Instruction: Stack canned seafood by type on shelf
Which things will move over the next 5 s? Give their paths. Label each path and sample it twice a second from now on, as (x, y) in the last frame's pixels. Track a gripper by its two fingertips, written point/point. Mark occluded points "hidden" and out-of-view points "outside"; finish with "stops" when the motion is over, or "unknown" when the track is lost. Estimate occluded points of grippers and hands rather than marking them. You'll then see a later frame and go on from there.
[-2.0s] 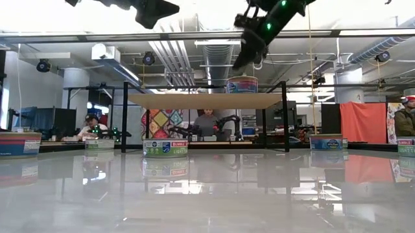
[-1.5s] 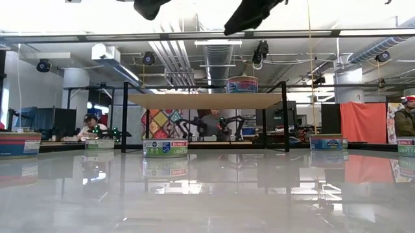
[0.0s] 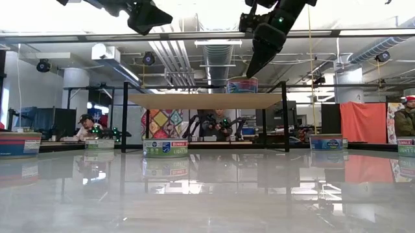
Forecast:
blue and pink salmon can: (326, 142) (326, 142) (326, 142) (326, 142) (326, 142) (328, 142) (333, 142) (339, 142) (336, 143) (309, 145) (246, 147)
robot's left gripper: (170, 19)/outside (168, 24)/(155, 8) (149, 37)/(136, 17) (135, 38)/(115, 16) (129, 19)/outside (126, 20)/(102, 3) (127, 19)/(104, 4) (127, 19)/(105, 5) outside outside (146, 2)/outside
robot's right gripper: (247, 77)/(248, 78) (256, 37)/(250, 42) (312, 23)/(302, 29) (331, 84)/(328, 79) (336, 107)/(336, 107) (337, 113)/(337, 113) (331, 129)/(331, 129) (350, 142)/(350, 142) (351, 143)/(351, 143) (324, 145)/(324, 145) (231, 98)/(233, 99)

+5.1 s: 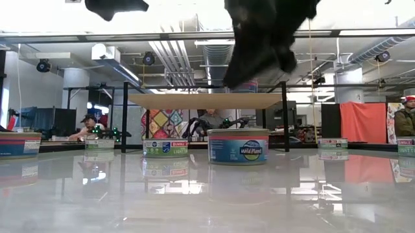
blue and pink salmon can: (238, 147) (238, 147) (238, 147) (238, 147) (238, 147) (241, 146) (246, 145) (257, 147) (254, 145) (246, 94) (240, 58)
robot's left gripper: (146, 6)/outside (164, 60)/(156, 51) (169, 92)/(170, 83) (181, 129)/(189, 127) (189, 142)/(196, 147) (200, 133)/(210, 136) (208, 136)/(219, 139) (228, 149)/(242, 155) (221, 135)/(235, 139) (169, 100)/(177, 99) (152, 94)/(155, 92)
robot's right gripper: (227, 84)/(230, 86) (292, 91)/(286, 96) (324, 116)/(303, 123) (300, 135)/(281, 135) (271, 160)/(252, 154) (254, 148)/(239, 144) (254, 148)/(240, 146) (265, 155)/(245, 153) (260, 150)/(244, 148) (250, 105)/(236, 112) (232, 21)/(232, 35)

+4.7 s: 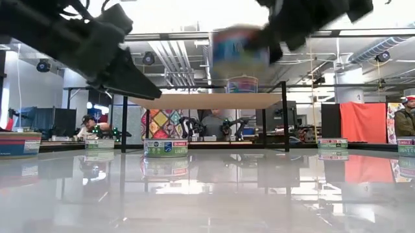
blue and pink salmon can: (241, 52) (240, 63) (239, 75) (239, 78) stops
robot's left gripper: (155, 96)/(159, 94) (154, 92)/(155, 90) (175, 59)/(177, 54) (212, 41)/(215, 37) (237, 61)/(238, 57) (240, 68)/(241, 64) (240, 75)/(242, 72) (239, 77)/(242, 74) (238, 78)/(241, 75) (237, 79)/(240, 76) (232, 83)/(236, 80)
robot's right gripper: (242, 44)/(231, 63) (226, 38)/(232, 46) (233, 75)/(239, 79) (234, 79)/(239, 84) (234, 83)/(240, 87) (235, 83)/(241, 88) (235, 83)/(240, 88) (239, 82)/(244, 87) stops

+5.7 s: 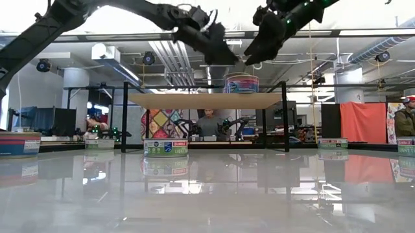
blue and pink salmon can: (17, 145) (17, 145) (17, 145) (17, 145) (17, 145) (17, 145) (17, 145) (18, 145) (38, 146) (72, 146) (85, 146)
robot's left gripper: (236, 63)/(238, 58) (229, 32)/(226, 23) (206, 11)/outside (175, 1)/outside (154, 23)/(144, 5) (52, 91)/(47, 75) (22, 118)/(21, 119) (16, 130)/(16, 130) (55, 132)/(55, 132) (47, 89)/(47, 89) (30, 135)/(30, 135)
robot's right gripper: (244, 56)/(245, 65) (241, 72)/(242, 77) (243, 79)/(244, 81) (241, 82)/(243, 85) (240, 66)/(242, 70) (241, 39)/(242, 45) (244, 8)/(242, 15) outside/(245, 7) (252, 4)/(247, 11) (254, 9)/(242, 21) outside/(252, 18)

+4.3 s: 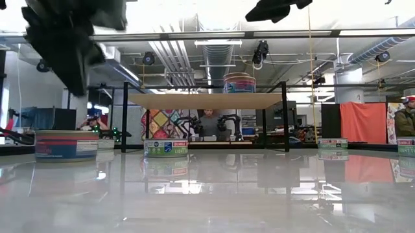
blue and pink salmon can: (67, 146) (80, 146) (118, 146) (207, 147) (211, 147) (222, 147) (222, 147) (222, 147) (223, 146) (226, 146) (231, 146)
robot's left gripper: (81, 96)/(81, 96) (11, 115)/(11, 115) (88, 142)/(88, 142) (138, 124)/(138, 124) (177, 156)/(177, 156) (178, 159)/(178, 159) (153, 162)/(153, 162) (161, 160)/(162, 160) (186, 132)/(189, 133) (195, 130)/(200, 131) (206, 143)/(212, 146)
robot's right gripper: (255, 9)/(246, 19) outside/(248, 18) (278, 18)/(259, 36) (281, 97)/(260, 99) (253, 150)/(240, 141) (259, 152)/(241, 149) (276, 148)/(261, 150) (261, 144)/(245, 143) (245, 152)/(231, 148) (234, 147)/(225, 146) (234, 153)/(225, 152)

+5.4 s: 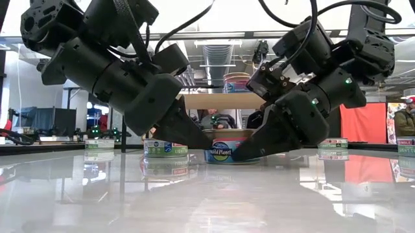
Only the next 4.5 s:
blue and pink salmon can: (232, 146) (237, 106) (243, 65) (243, 49) (238, 66) (238, 71) stops
robot's left gripper: (207, 143)/(214, 146) (204, 134)/(209, 136) (163, 67)/(162, 60) (187, 46)/(183, 36) (210, 29)/(209, 25) (234, 43)/(236, 41) (242, 58)/(245, 57) (244, 67)/(248, 66) (242, 72)/(246, 72) (241, 73)/(245, 72)
robot's right gripper: (233, 152)/(224, 151) (230, 148)/(223, 149) (242, 64)/(237, 75) (238, 60)/(242, 67) (234, 71)/(238, 77) (235, 76)/(240, 82) (236, 76)/(240, 82) (236, 77)/(240, 82) (239, 75)/(244, 82) (246, 71)/(249, 79)

